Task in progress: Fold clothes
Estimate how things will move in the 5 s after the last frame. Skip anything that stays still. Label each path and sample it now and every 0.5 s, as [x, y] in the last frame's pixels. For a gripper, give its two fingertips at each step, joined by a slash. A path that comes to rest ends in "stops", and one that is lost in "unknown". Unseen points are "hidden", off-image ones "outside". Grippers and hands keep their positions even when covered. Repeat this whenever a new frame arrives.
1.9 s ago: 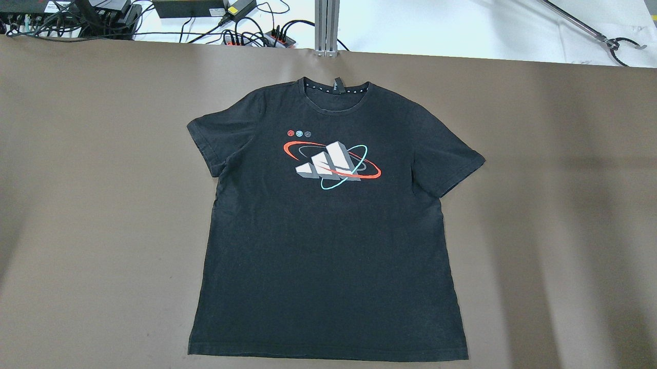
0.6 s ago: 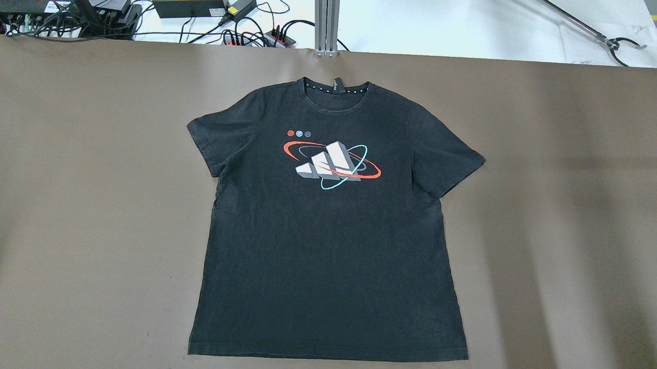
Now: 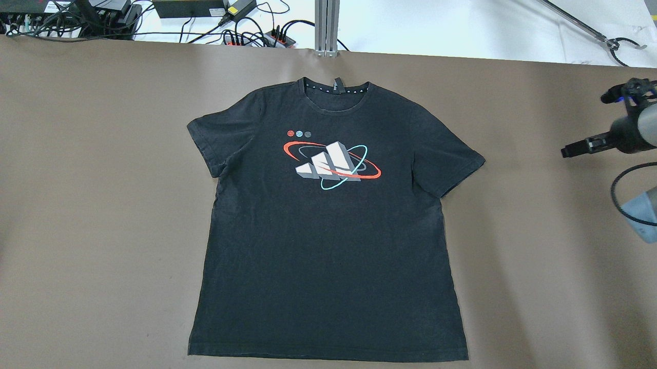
robot's right gripper: [564, 149]/[597, 141] [492, 157]/[521, 151] [472, 150]/[498, 148] [470, 155]/[490, 153] [472, 157]/[488, 155] [477, 155]/[477, 155] [451, 138]/[451, 138] [402, 140]/[402, 140] [389, 139]/[389, 139] [386, 139]/[394, 139] [391, 149]/[422, 150]

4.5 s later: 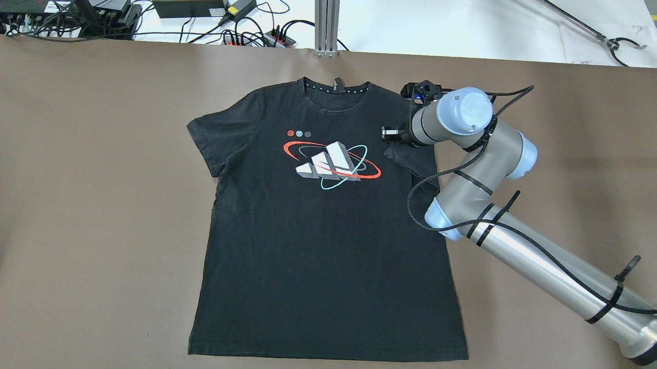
robot's left gripper: outside outside outside outside outside [10, 105]/[43, 111] [109, 100]/[134, 102] [148, 111]/[165, 112] [171, 122]/[183, 122] [178, 123]/[190, 124] [184, 127]/[193, 128]
robot's right gripper: [386, 139]/[394, 139] [391, 148]/[422, 150] [393, 178]/[424, 178] [410, 193]/[442, 193] [432, 206]/[465, 206] [432, 209]/[466, 209] stops

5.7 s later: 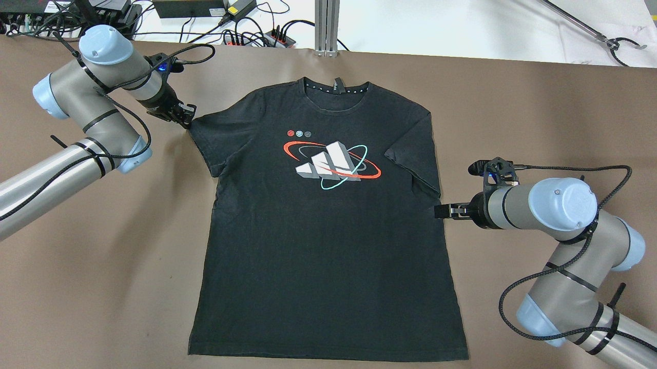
robot's left gripper: [189, 128]/[189, 128] [192, 122]/[192, 122] [202, 122]/[202, 122] [243, 129]/[243, 129] [266, 128]/[266, 128] [270, 131]/[270, 131] [268, 123]/[268, 123] [271, 126]/[279, 124] [272, 144]/[295, 136] [230, 213]/[266, 198] [215, 237]/[251, 222]
robot's right gripper: [435, 211]/[468, 211] [435, 211]/[468, 211] [435, 212]/[468, 212] [435, 213]/[468, 212] [436, 214]/[469, 213] [434, 214]/[466, 214] [434, 212]/[467, 212] [434, 210]/[467, 210] [430, 207]/[464, 209] [422, 217]/[458, 229] [452, 291]/[480, 302]

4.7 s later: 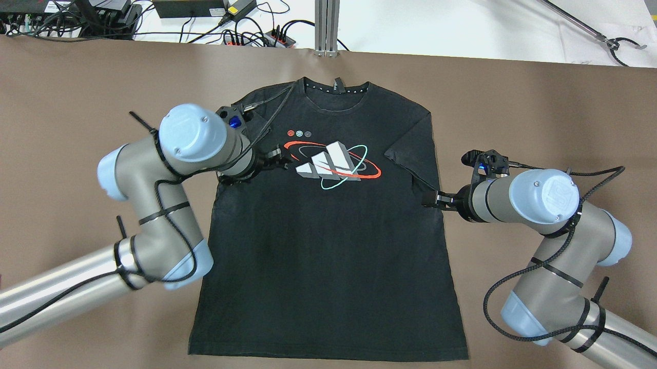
robot's left gripper: [217, 231]/[252, 216] [218, 242]/[254, 227] [218, 245]/[255, 230] [211, 246]/[248, 232] [203, 246]/[240, 231] [205, 245]/[242, 230] [208, 244]/[244, 230] [200, 272]/[236, 257] [185, 339]/[222, 325] [167, 361]/[201, 349] [171, 361]/[197, 353]
robot's right gripper: [433, 250]/[468, 264] [460, 314]/[483, 323] [458, 333]/[477, 341] [456, 349]/[475, 357] [456, 358]/[473, 363] [459, 356]/[473, 361] [464, 355]/[465, 355] [463, 364]/[463, 365] outside stops

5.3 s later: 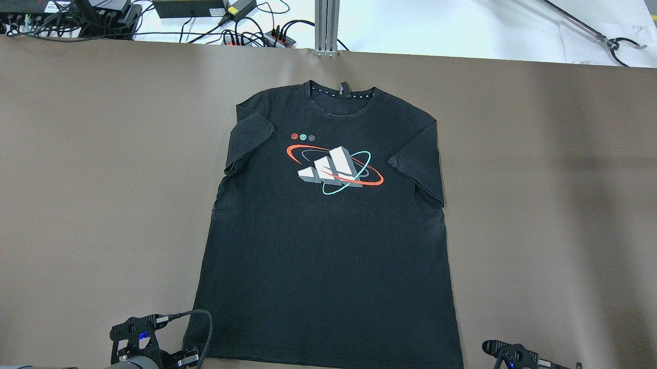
black printed t-shirt: [331, 234] [331, 234] [331, 234] [331, 234] [331, 234] [332, 223] [334, 188] [340, 173] [341, 164] [340, 160] [339, 156]
robot's left gripper: [172, 361]/[196, 353] [176, 360]/[195, 354] [186, 357]/[188, 356] [189, 358]/[189, 358] [199, 348]/[199, 348] [208, 285]/[209, 285] [201, 214]/[201, 214] [207, 174]/[208, 174] [201, 149]/[201, 149] [213, 124]/[213, 123] [231, 104]/[231, 104]
robot's right gripper: outside outside outside outside [465, 367]/[466, 368] [451, 290]/[451, 290] [477, 220]/[478, 220] [489, 169]/[489, 169] [481, 127]/[481, 127] [476, 108]/[476, 108] [466, 105]/[466, 105]

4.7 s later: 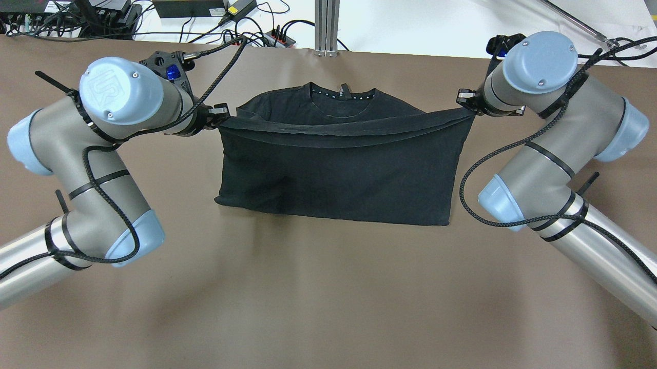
black printed t-shirt: [340, 159] [338, 154] [335, 149] [331, 148] [327, 147] [327, 147] [327, 147] [327, 147] [329, 149] [334, 158] [340, 167]
robot's left gripper: [223, 115]/[223, 115] [228, 94]/[228, 94] [220, 90]/[220, 90] [215, 94]/[217, 94] [208, 100]/[221, 96] [209, 100]/[228, 94] [215, 96]/[233, 91] [222, 92]/[240, 86] stops
robot's right gripper: [472, 106]/[472, 106] [462, 104]/[462, 104] [451, 97]/[452, 97] [448, 101]/[449, 102] [438, 98]/[456, 109] [444, 147]/[464, 158] [440, 184]/[459, 197] [431, 198]/[448, 212] [428, 204]/[443, 216] [443, 216]/[443, 216] [426, 294]/[426, 294]

